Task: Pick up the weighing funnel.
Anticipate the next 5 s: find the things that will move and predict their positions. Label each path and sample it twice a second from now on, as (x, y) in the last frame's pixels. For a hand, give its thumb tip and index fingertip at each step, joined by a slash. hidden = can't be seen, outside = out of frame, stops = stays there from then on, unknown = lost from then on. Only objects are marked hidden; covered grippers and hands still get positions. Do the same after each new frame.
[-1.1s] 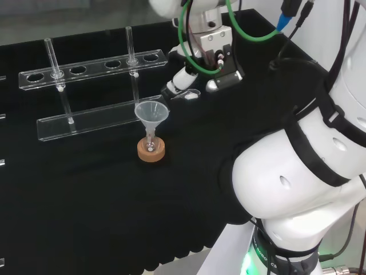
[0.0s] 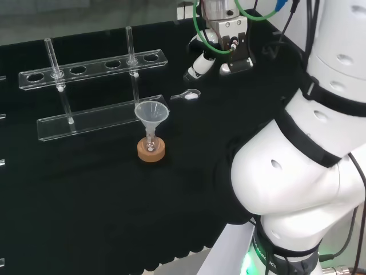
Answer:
five-fingered robot hand: (186, 80)/(197, 60) (187, 83)/(197, 63) (188, 89)/(197, 69) (188, 95)/(196, 75) (189, 97)/(195, 79) (189, 100)/(195, 82) (191, 100)/(195, 84) (193, 101)/(197, 84) (192, 102)/(195, 86) stops

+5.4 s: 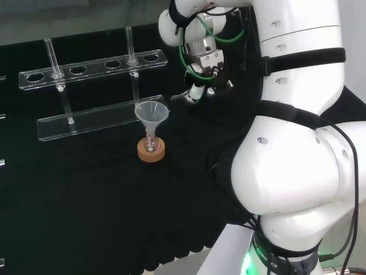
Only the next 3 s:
glass weighing funnel with white powder: (187, 95) (189, 95) (191, 93) (195, 88) (199, 83) (202, 79) (204, 78)
five-fingered robot hand: (190, 104)/(192, 88) (192, 102)/(193, 88) (195, 99)/(195, 86) (200, 94)/(200, 81) (204, 88)/(204, 76) (208, 85)/(207, 72) (209, 84)/(209, 71)

